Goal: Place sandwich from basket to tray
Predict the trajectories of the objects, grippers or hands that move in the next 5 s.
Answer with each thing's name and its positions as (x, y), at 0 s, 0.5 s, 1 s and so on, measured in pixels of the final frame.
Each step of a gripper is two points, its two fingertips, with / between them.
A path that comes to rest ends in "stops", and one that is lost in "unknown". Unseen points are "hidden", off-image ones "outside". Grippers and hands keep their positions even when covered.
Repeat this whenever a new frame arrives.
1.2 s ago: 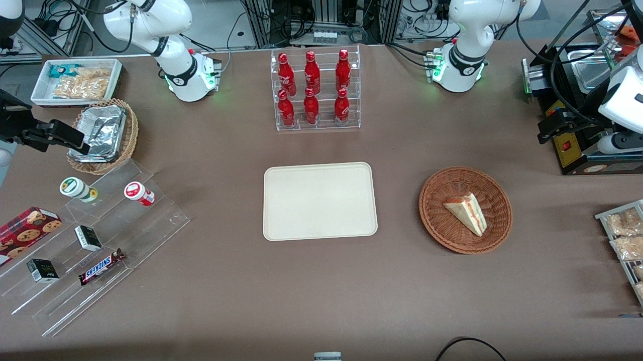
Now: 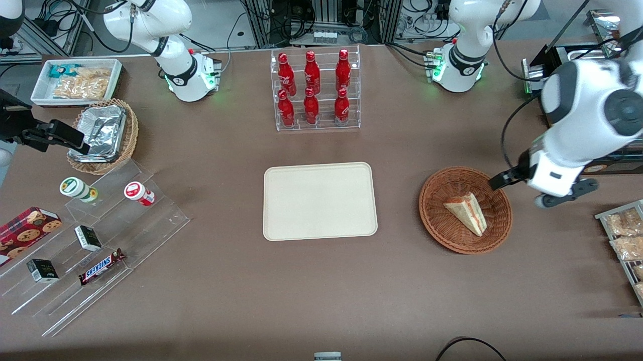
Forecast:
triangular sandwich: (467, 213) (468, 213) (468, 215) (468, 216) (477, 213) (446, 209) (383, 206) (349, 208) (327, 208) (322, 203) (321, 200)
gripper: (493, 187)/(522, 176) (462, 202)/(484, 187) (454, 208)/(475, 193) (457, 212)/(469, 202) (469, 210)/(477, 205) (448, 198)/(457, 192) (367, 190)/(377, 185) (333, 195)/(343, 192) (319, 193)/(328, 191) (315, 188)/(325, 187) (312, 187)/(328, 185)

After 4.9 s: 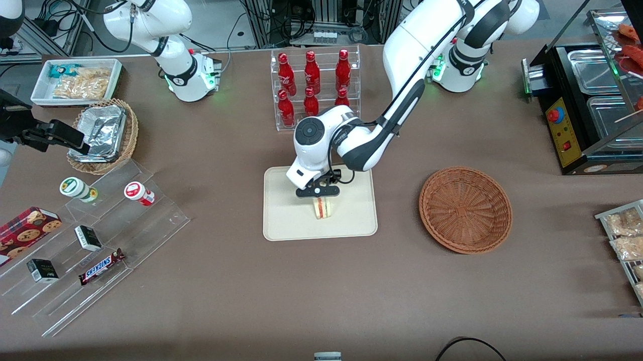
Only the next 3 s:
gripper: (313, 187)/(327, 186) (308, 194)/(336, 191) (375, 198)/(406, 184) (453, 182)/(485, 164) (512, 138)/(551, 127) (521, 122)/(561, 111) (530, 138)/(571, 132)

